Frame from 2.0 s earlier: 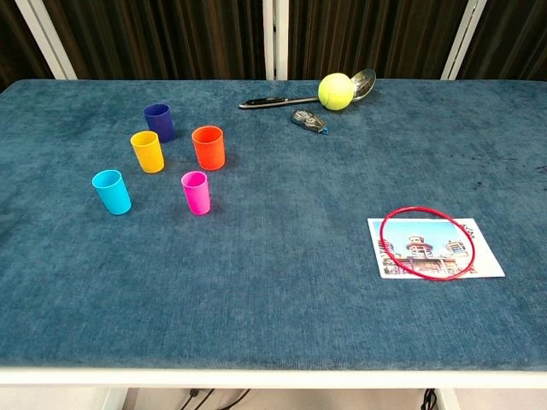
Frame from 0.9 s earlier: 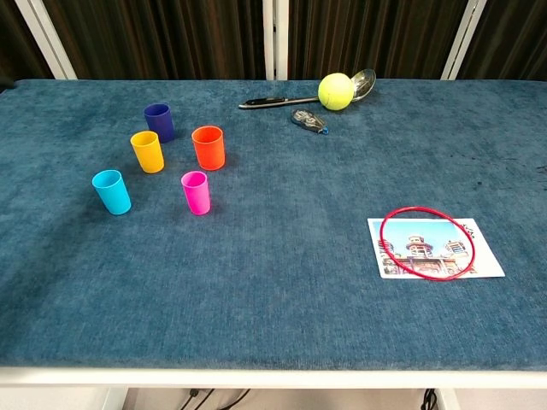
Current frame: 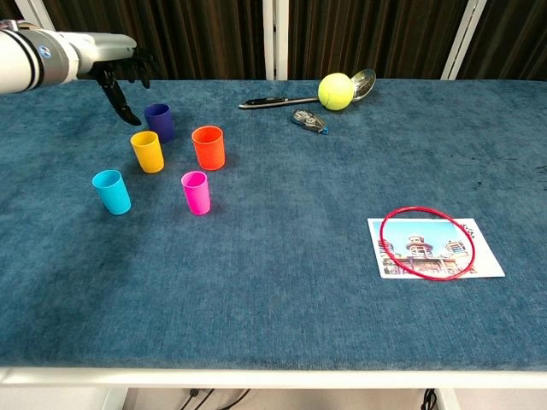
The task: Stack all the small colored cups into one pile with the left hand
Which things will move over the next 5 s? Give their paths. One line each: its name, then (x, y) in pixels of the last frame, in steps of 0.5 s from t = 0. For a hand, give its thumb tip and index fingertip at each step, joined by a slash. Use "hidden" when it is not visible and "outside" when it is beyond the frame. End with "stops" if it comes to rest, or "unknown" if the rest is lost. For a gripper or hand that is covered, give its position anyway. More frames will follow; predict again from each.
dark blue cup: (160, 123) (160, 123) (158, 120) (182, 87) (198, 98) (200, 111) (207, 140) (209, 146) stops
left robot hand: (139, 124)/(160, 72) (156, 127)/(174, 97) (151, 125)/(162, 103) (175, 93)/(186, 67) (189, 105)/(205, 74) (192, 119)/(205, 89) (194, 131)/(216, 96) (178, 135)/(207, 81) (147, 151)/(174, 105) (139, 156)/(157, 124) (148, 159)/(160, 136)

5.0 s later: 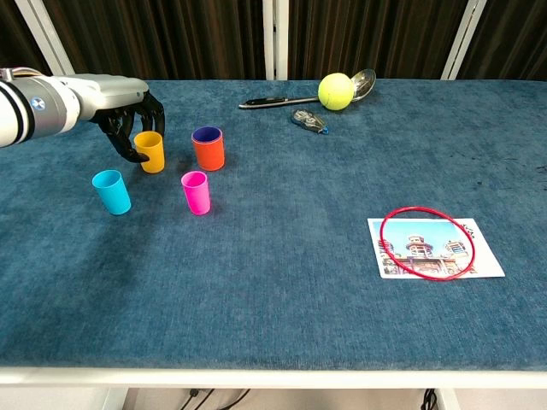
yellow cup: (150, 152) (156, 135) (181, 106) (198, 118) (207, 140) (209, 145) stops
light blue cup: (112, 191) (112, 191) (112, 191) (112, 191) (112, 191) (112, 191) (112, 191) (112, 191) (111, 191) (125, 164) (171, 117)
left robot hand: (148, 159)/(160, 136) (156, 140)/(163, 115) (182, 110)/(185, 84) (199, 123)/(201, 97) (198, 132)/(212, 74) (127, 169)/(153, 94) (104, 204)/(135, 134) (108, 207)/(128, 166) (111, 204)/(121, 176) (126, 175)/(131, 147) (174, 127)/(174, 95)

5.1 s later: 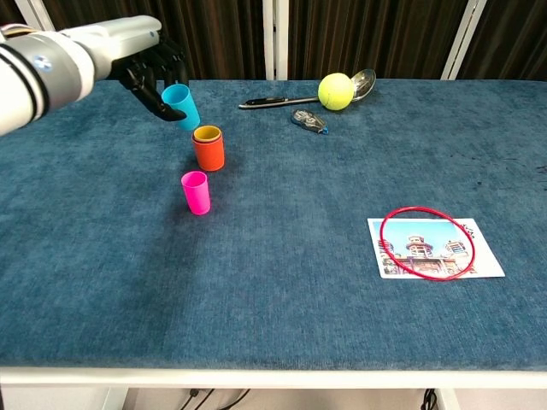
light blue cup: (181, 107) (200, 109) (203, 127) (209, 144) stops
pink cup: (197, 192) (197, 192) (197, 192) (197, 192) (197, 192) (197, 192) (197, 190) (199, 155) (197, 105) (200, 119) (206, 139)
left robot hand: (185, 116)/(185, 84) (203, 119)/(203, 89) (205, 131)/(212, 98) (208, 138)/(229, 85) (180, 197)/(205, 150) (190, 208)/(207, 174) (199, 202)/(208, 177) (205, 168)/(209, 140) (204, 116)/(204, 90) (204, 124)/(204, 95) (194, 128)/(205, 69)

